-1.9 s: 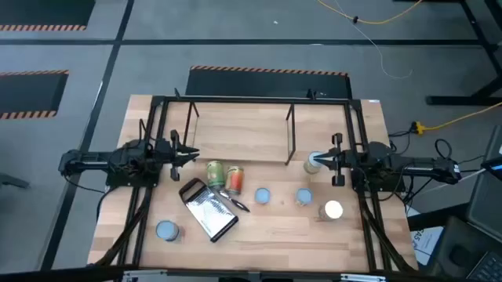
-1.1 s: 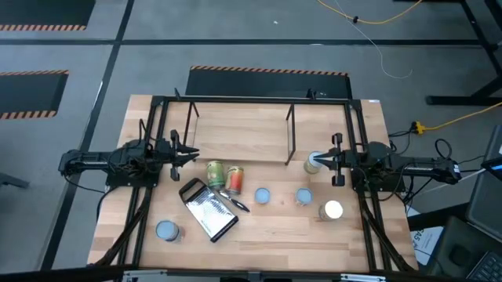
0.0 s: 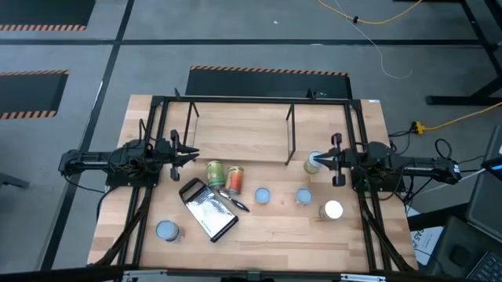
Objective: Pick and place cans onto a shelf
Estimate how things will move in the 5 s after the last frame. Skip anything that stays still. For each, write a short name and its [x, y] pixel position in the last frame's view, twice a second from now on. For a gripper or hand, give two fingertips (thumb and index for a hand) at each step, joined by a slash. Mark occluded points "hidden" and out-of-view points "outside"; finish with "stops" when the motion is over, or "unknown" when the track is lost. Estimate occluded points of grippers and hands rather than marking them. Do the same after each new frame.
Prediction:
robot's right gripper: [313, 159]/[313, 157] [314, 158]/[314, 156] [316, 150]/[317, 140] [322, 144]/[323, 133] [317, 166]/[315, 156] [308, 181]/[307, 171] [312, 174]/[312, 164] [311, 171]/[312, 162] [309, 172]/[311, 163] [311, 167]/[311, 165] [311, 166]/[311, 166]

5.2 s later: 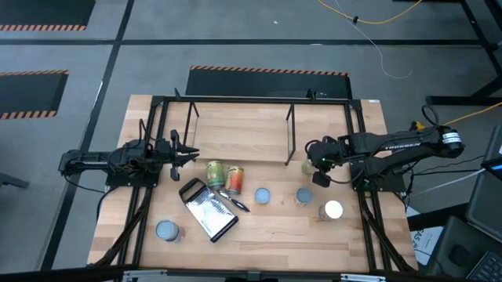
green can with silver lid: [312, 164] [318, 153] [311, 122] [297, 116] [283, 110] [272, 107] [273, 115] stops
robot's right gripper: [313, 165]/[313, 165] [318, 154]/[318, 154] [315, 129]/[315, 129] [295, 103]/[295, 103] [279, 93]/[279, 93] [271, 109]/[271, 109] [270, 119]/[270, 119] stops

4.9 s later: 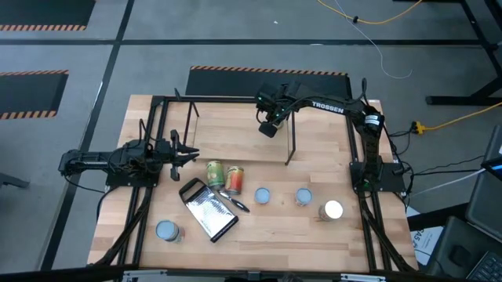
robot's left gripper: [199, 151]/[199, 154] [199, 151]/[199, 154] [199, 151]/[199, 154] [199, 151]/[199, 154] [198, 149]/[198, 153] [193, 143]/[193, 149] [190, 137]/[190, 145] [212, 138]/[213, 146] [222, 143]/[223, 150] [216, 155]/[217, 161] [216, 159]/[218, 164]
robot's right gripper: [272, 121]/[272, 121] [271, 123]/[273, 119] [271, 122]/[274, 118] [273, 122]/[275, 118] [283, 128]/[285, 124] [290, 144]/[292, 140] [291, 145]/[293, 141] stops

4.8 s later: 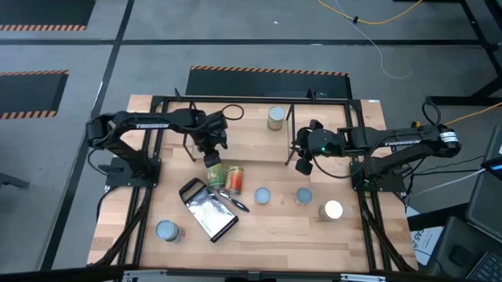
green can with silver lid: [215, 174] [215, 176] [214, 178] [209, 178] [208, 176] [217, 168] [227, 158] hidden hidden hidden hidden
robot's left gripper: [216, 156]/[218, 162] [216, 164]/[218, 169] [217, 166]/[218, 168] [217, 167]/[217, 167] [218, 166]/[218, 166] [226, 161]/[226, 161] [236, 150]/[236, 150] [240, 128]/[240, 128] [255, 117]/[255, 117] [260, 117]/[260, 117] [259, 116]/[259, 116]

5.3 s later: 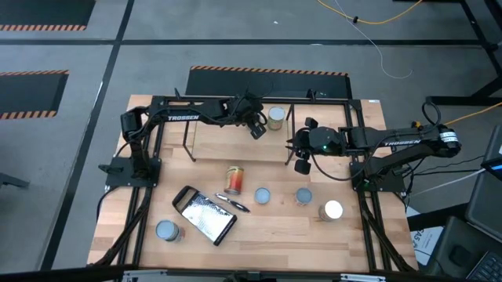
robot's left gripper: [260, 116]/[260, 116] [259, 115]/[261, 117] [265, 113]/[267, 115] [272, 123]/[273, 126] [247, 129]/[247, 133] [235, 152]/[235, 155] stops
robot's right gripper: [286, 147]/[287, 142] [286, 147]/[287, 142] [286, 147]/[287, 143] [286, 148]/[287, 143] [285, 148]/[287, 140] [292, 159]/[293, 152] [310, 199]/[315, 196] [321, 211]/[327, 208] stops

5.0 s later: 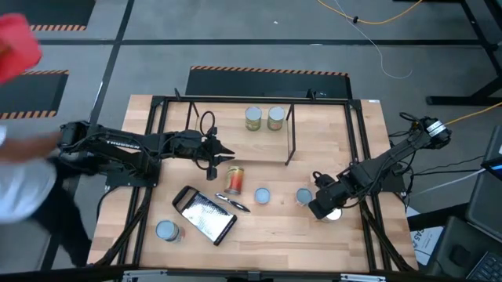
colourful can with white top and blue base: [329, 211] [329, 208] [328, 207] [323, 208] [315, 207] [289, 191] [273, 164] [268, 146] [268, 136] [270, 143] hidden
human hand on the right: [72, 135]/[79, 139] [96, 86]/[96, 94] outside outside outside outside outside outside outside outside outside
robot's right gripper: [322, 211]/[327, 208] [325, 209]/[326, 208] [325, 208]/[325, 208] [325, 210]/[325, 210] [317, 207]/[317, 207] [296, 191]/[296, 191] [279, 166]/[279, 166] [279, 147]/[279, 147] [274, 141]/[274, 141] stops

